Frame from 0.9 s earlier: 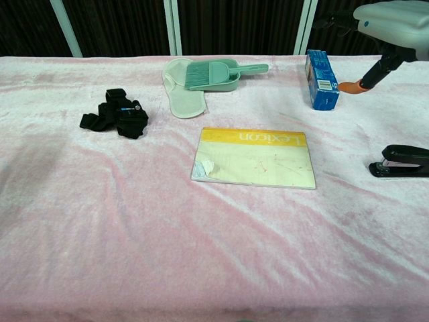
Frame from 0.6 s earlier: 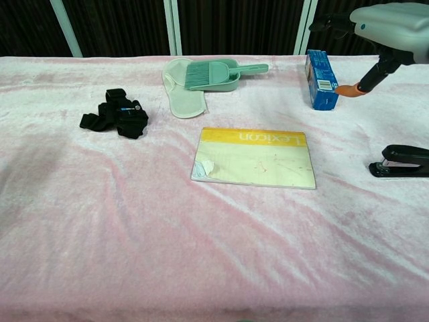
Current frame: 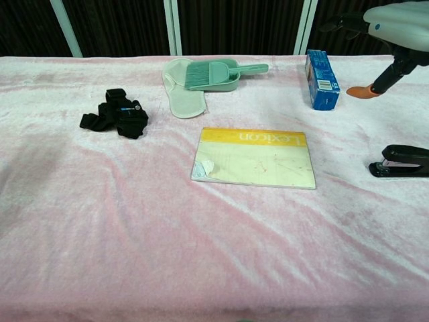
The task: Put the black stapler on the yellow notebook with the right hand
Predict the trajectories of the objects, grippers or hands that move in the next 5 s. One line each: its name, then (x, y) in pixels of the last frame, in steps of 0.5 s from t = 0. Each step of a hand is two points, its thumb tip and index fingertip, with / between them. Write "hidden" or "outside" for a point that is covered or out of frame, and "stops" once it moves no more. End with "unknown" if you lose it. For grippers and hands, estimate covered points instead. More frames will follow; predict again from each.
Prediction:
black stapler: (404, 162) (404, 162) (404, 162) (404, 162) (404, 162) (399, 148) (364, 135) (301, 126) (271, 135) (259, 141) (259, 143)
five-fingered robot hand with orange thumb: (347, 91)/(320, 30) (363, 107)/(339, 44) (406, 147)/(386, 93) (413, 166)/(397, 125) (410, 163)/(400, 143) (404, 148)/(395, 131) (365, 133)/(357, 116) (297, 122)/(292, 106) (265, 132)/(261, 117) (255, 144)/(250, 113) (296, 128)/(288, 79)

